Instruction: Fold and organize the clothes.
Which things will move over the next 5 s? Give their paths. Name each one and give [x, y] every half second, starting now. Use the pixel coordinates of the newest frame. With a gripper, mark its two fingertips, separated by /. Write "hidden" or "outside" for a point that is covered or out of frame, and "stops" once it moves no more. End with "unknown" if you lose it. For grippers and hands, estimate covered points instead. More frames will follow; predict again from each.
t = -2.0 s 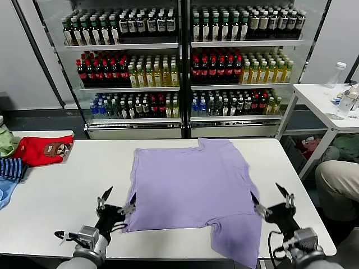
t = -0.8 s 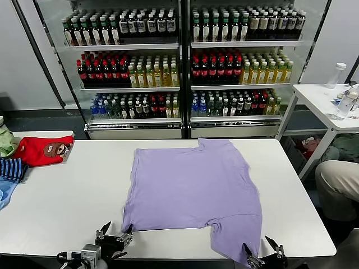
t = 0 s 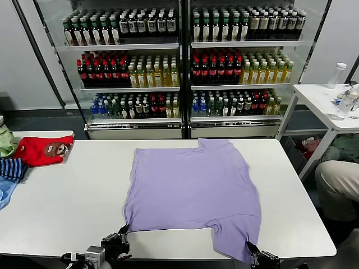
purple T-shirt: [195, 193] [191, 198] [183, 196] [184, 188] [184, 184] [184, 184] [184, 184] [183, 185] [181, 193] [177, 201] [176, 203]
robot's left gripper: [124, 226]/[125, 227] [108, 235]/[109, 235] [108, 214]/[110, 214] [116, 196]/[117, 196] [117, 192]/[122, 193] [104, 203]/[122, 205] [106, 209]/[122, 210] [113, 212]/[116, 212] [104, 219]/[105, 219] [86, 204]/[100, 206] [93, 179]/[115, 182]
robot's right gripper: [248, 247]/[247, 247] [249, 240]/[247, 241] [246, 215]/[245, 216] [239, 195]/[237, 196] [236, 190]/[233, 191] [254, 196]/[237, 200] [254, 211]/[237, 215] [245, 217]/[241, 218] [248, 230]/[246, 231] [258, 208]/[243, 212] [240, 163]/[220, 167]

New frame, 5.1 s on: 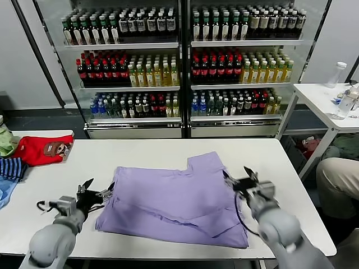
purple T-shirt: [176, 203] [176, 203] [176, 203] [175, 203] [173, 203] [171, 206] [170, 210] [170, 212] [170, 213] [168, 213] [164, 212]
robot's left gripper: [96, 176]/[116, 179] [105, 169]/[123, 172] [107, 167]/[123, 169] [116, 168]/[122, 169] [111, 166]/[112, 166] [107, 178]/[108, 178] [103, 185]/[106, 186] [98, 188]/[112, 191] [99, 198]/[118, 199] [107, 198]/[114, 198] [101, 196]/[102, 196]
robot's right gripper: [236, 158]/[216, 161] [226, 150]/[208, 152] [222, 152]/[206, 153] [216, 154]/[210, 155] [218, 148]/[216, 148] [228, 166]/[226, 166] [229, 185]/[227, 186] [239, 197]/[223, 199] [241, 201]/[218, 205] [241, 205]/[218, 210] [241, 206]/[217, 211]

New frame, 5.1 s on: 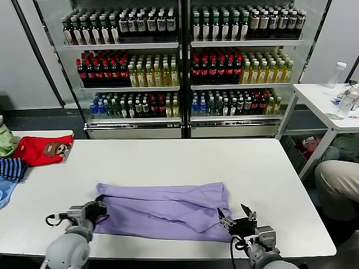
purple T-shirt: [163, 212] [146, 209] [135, 207] [145, 206] [144, 207] [144, 207] [145, 207] [137, 207] [89, 204] [57, 198] [101, 204]
robot's left gripper: [92, 194]/[93, 194] [55, 183]/[56, 183] [124, 182]/[126, 182] [152, 179]/[156, 179] [112, 181]/[131, 182] [98, 202]/[121, 201] [110, 206]/[123, 204] [112, 203]/[114, 203] [44, 188]/[46, 188] [70, 178]/[72, 178] [141, 173]/[152, 175]

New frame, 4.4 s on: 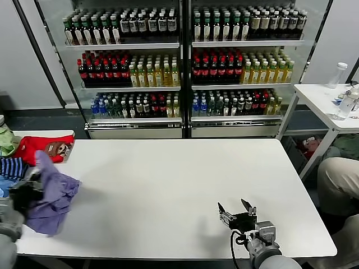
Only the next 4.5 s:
purple T-shirt: [48, 196] [93, 203] [128, 208] [128, 208] [128, 208] [139, 206] [177, 199] [185, 198] stops
robot's left gripper: [48, 174]/[50, 174] [140, 180]/[148, 181] [93, 158]/[118, 161] [65, 158]/[94, 162] [63, 159]/[92, 162] [63, 161]/[92, 165] [70, 164]/[98, 168] [77, 163]/[104, 168] [89, 154]/[116, 160] [83, 154]/[110, 159]
robot's right gripper: [241, 201]/[218, 205] [243, 201]/[220, 205] [232, 194]/[210, 198] [182, 194]/[161, 200] [165, 202]/[152, 205] [168, 194]/[166, 195] [211, 187]/[208, 188] [238, 176]/[222, 178] [265, 162]/[242, 166] [268, 158]/[245, 162]

